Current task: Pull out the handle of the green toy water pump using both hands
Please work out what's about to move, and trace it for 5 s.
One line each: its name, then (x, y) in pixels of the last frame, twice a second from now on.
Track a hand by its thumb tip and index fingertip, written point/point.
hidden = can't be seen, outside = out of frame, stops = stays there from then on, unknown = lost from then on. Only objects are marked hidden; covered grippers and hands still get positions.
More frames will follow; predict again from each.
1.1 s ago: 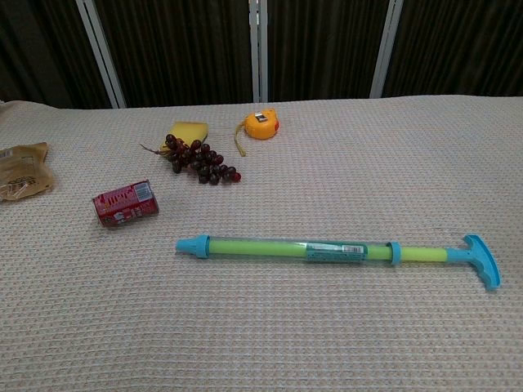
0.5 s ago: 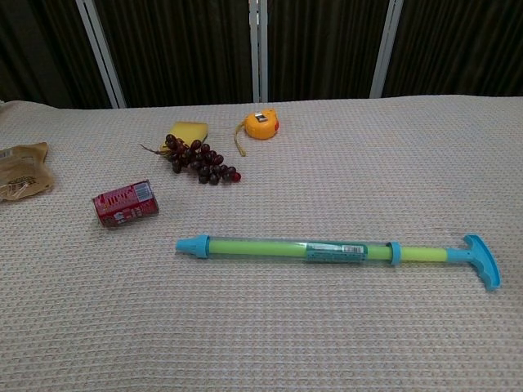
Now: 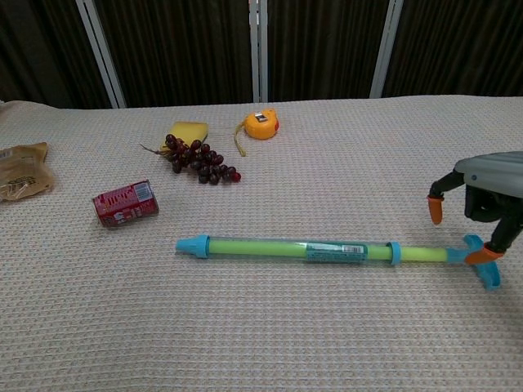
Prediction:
green and blue toy water pump: (338, 252) (338, 252) (339, 253) (336, 256) (335, 256) (336, 256) (336, 255) (341, 255) (344, 245) (345, 228) (344, 216)
left robot hand: outside outside outside outside (104, 251)/(140, 191) (176, 264)/(201, 222) (203, 265)/(216, 242) (213, 266)/(224, 243) (208, 260)/(218, 237) (181, 245)/(188, 224) (148, 240)/(157, 218)
right robot hand: (466, 261)/(437, 223) (451, 267)/(432, 242) (448, 265)/(438, 250) (444, 265)/(436, 251) (444, 265)/(435, 250) (445, 265)/(436, 249) (445, 263)/(436, 248) (449, 262)/(440, 247) (458, 251)/(449, 236) (480, 231)/(472, 216) (509, 214)/(502, 199)

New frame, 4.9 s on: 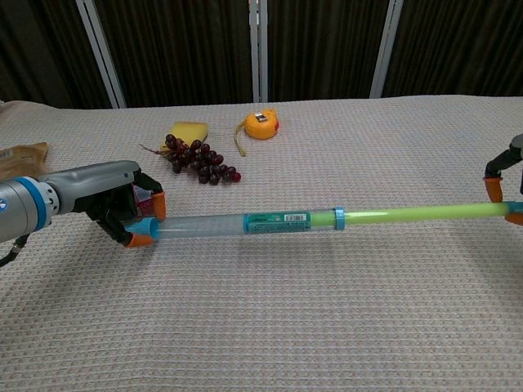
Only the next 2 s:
green and blue toy water pump: (343, 218) (346, 208) (351, 207) (340, 231) (338, 234)
red drink can: (125, 203) (125, 203) (125, 203) (127, 197) (115, 191)
left robot hand: (152, 240)/(161, 219) (133, 238)/(141, 216) (130, 238)/(138, 216) (122, 239)/(153, 176) (61, 197)/(91, 102)
right robot hand: (505, 217)/(497, 203) (521, 201)/(521, 185) (521, 199)/(521, 184) (521, 214)/(521, 137) outside

